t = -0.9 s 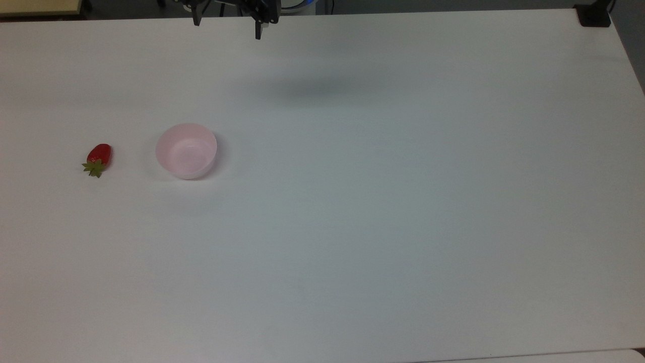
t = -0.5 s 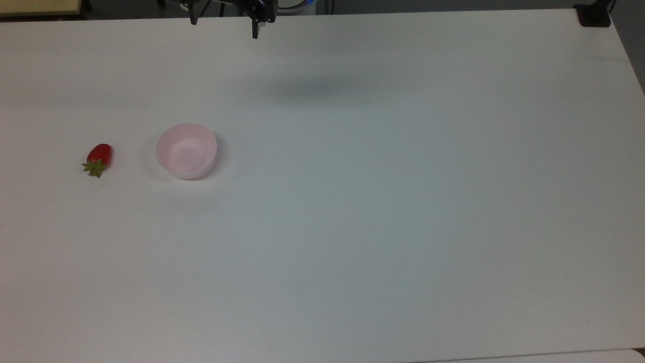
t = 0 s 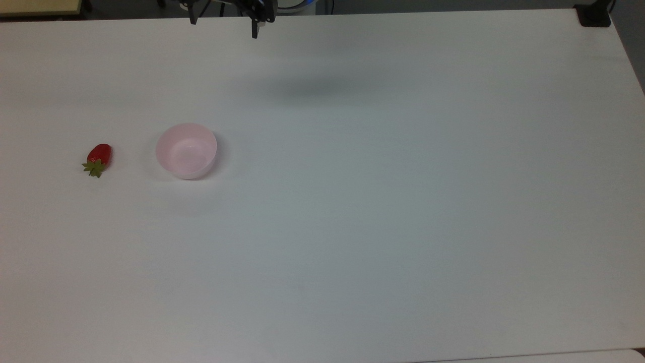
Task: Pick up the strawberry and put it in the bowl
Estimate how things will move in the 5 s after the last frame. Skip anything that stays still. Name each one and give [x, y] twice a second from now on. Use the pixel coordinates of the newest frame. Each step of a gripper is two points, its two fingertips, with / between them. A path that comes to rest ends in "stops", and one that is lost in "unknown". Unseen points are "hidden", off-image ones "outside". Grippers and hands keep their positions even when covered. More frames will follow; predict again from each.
red toy strawberry: [98, 159] [98, 159] [98, 159] [98, 159] [98, 159] [102, 161] [108, 161] [112, 159] [112, 159] [106, 156] [139, 149]
gripper: [197, 22]/[253, 35] [181, 22]/[237, 33] [149, 33]/[203, 44] [84, 81]/[134, 92] [81, 137]/[120, 149] [94, 168]/[124, 177] [91, 160]/[108, 165] [97, 149]/[129, 157] [97, 152]/[128, 155] [101, 164]/[122, 166] [126, 144]/[148, 146]

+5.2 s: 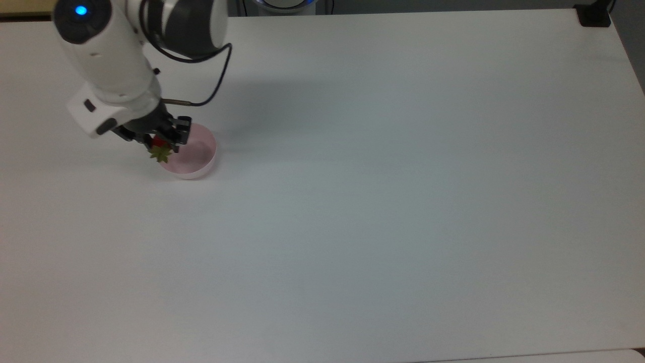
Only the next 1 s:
red toy strawberry: [160, 146] [195, 153] [195, 153]
gripper: [152, 150]/[174, 151] [160, 127]/[207, 129] [208, 57]/[262, 64]

